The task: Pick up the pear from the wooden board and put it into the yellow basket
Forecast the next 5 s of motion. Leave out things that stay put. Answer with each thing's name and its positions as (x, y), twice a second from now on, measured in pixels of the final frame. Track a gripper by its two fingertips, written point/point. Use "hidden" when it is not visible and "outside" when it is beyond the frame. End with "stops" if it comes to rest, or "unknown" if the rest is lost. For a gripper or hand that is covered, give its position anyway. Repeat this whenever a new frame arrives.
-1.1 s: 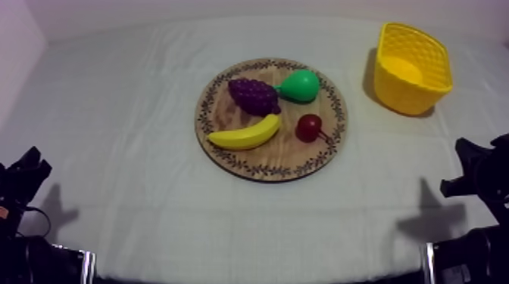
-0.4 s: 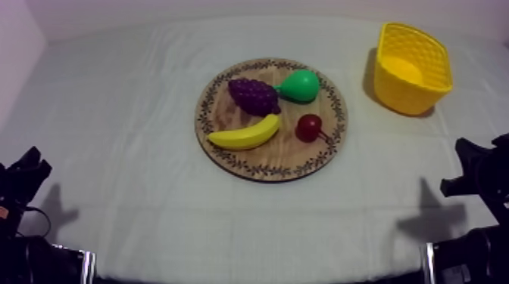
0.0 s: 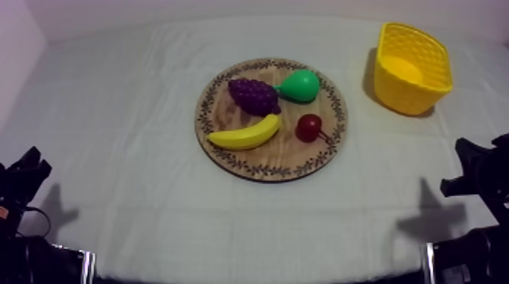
green toy pear: (300, 86) (300, 86) (300, 86) (300, 86) (300, 86) (300, 86) (300, 86) (301, 85) (305, 79) (310, 74) (387, 39)
right gripper: (443, 188)/(460, 141) (458, 148)/(470, 116) (491, 42)/(499, 21) outside (339, 75)/(321, 50) (337, 82)/(318, 68) (335, 91)/(315, 85) (334, 97)/(313, 92) (333, 96)/(314, 90) (333, 95)/(315, 88) (415, 67)/(390, 54)

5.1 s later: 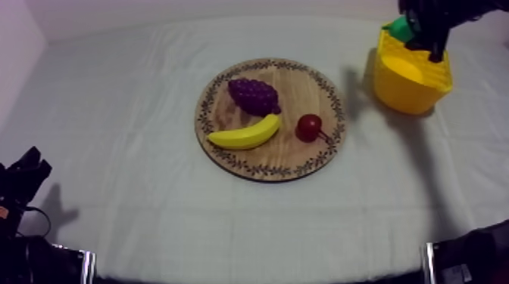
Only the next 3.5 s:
green toy pear: (406, 30) (429, 48) (416, 56) (412, 63) (407, 70) (411, 83) stops
right gripper: (435, 60)/(409, 46) (449, 75)/(429, 62) (429, 75)/(414, 68) (443, 69)/(434, 56) (457, 63)/(453, 43) (450, 109)/(456, 89) (444, 168)/(452, 141) (446, 180)/(453, 151)

